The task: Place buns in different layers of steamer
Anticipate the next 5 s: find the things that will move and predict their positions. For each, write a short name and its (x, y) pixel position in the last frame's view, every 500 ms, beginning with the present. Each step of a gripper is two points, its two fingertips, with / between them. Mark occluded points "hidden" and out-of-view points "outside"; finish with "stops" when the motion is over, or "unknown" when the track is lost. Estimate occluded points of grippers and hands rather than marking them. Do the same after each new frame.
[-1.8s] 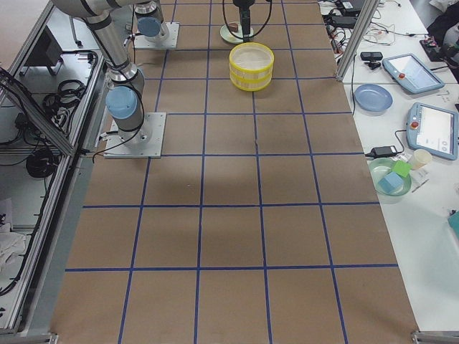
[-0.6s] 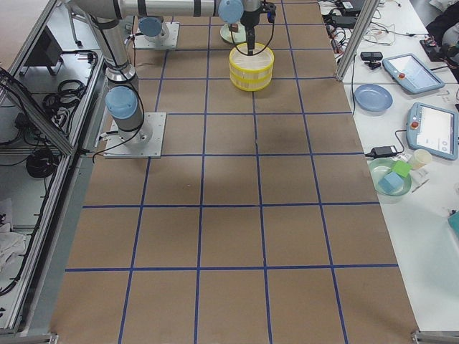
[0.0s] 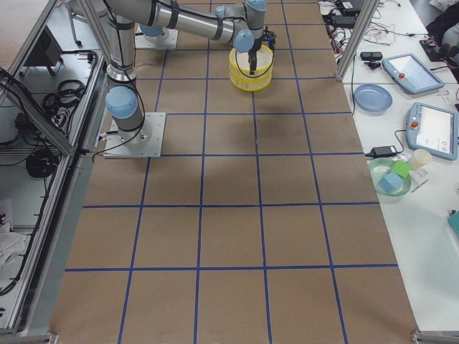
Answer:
yellow steamer layer with white liner: (252, 61) (250, 55) (249, 49) (245, 47) (240, 48) (234, 50) (232, 50) (232, 50) (232, 50) (233, 52) (237, 54)
left gripper: (253, 75)/(253, 70) (253, 69)/(253, 65) (252, 63)/(252, 60) (248, 62)/(248, 59) (242, 64)/(242, 61) (235, 67)/(235, 64) (234, 67)/(234, 64) (234, 68)/(234, 65) (234, 68)/(234, 65) (235, 69)/(235, 66) (239, 70)/(239, 67)
right gripper: (239, 31)/(239, 27) (239, 33)/(239, 29) (240, 34)/(240, 31) (240, 35)/(240, 32) (240, 35)/(240, 32) (240, 35)/(240, 32) (242, 33)/(242, 30) (246, 39)/(246, 36) (250, 45)/(250, 43) (251, 53)/(251, 51) (250, 53)/(250, 50)

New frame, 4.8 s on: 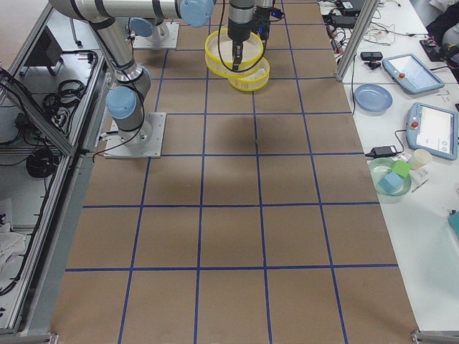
yellow steamer layer with white liner: (234, 53) (243, 55) (252, 57) (251, 59) (250, 60) (250, 60) (252, 59) (250, 61) stops
left gripper: (236, 70)/(236, 67) (246, 70)/(246, 67) (255, 70)/(255, 67) (254, 71)/(254, 68) (252, 73)/(252, 70) (252, 73)/(252, 70) (255, 71)/(255, 68) (252, 74)/(252, 72) (253, 74)/(253, 70) (253, 73)/(253, 69) (253, 67)/(253, 62)
right gripper: (251, 59)/(251, 57) (248, 40)/(248, 36) (245, 22)/(245, 17) (241, 24)/(241, 20) (237, 27)/(237, 23) (235, 29)/(235, 25) (235, 29)/(235, 25) (236, 29)/(236, 26) (241, 37)/(241, 33) (247, 44)/(247, 41) (249, 44)/(249, 40)

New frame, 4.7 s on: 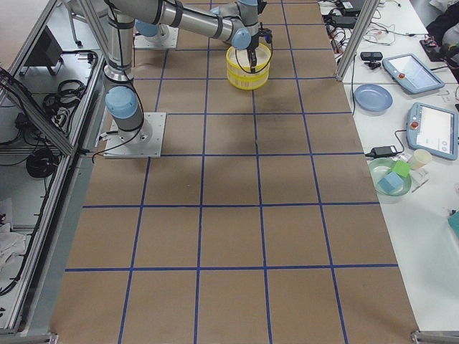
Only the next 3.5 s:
left gripper: (253, 73)/(253, 68) (252, 63)/(252, 58) (251, 53)/(251, 48) (250, 45)/(250, 40) (246, 43)/(246, 38) (243, 40)/(243, 35) stops
right gripper: (249, 47)/(249, 44) (249, 42)/(249, 38) (250, 36)/(250, 32) (250, 32)/(250, 27) outside outside outside outside

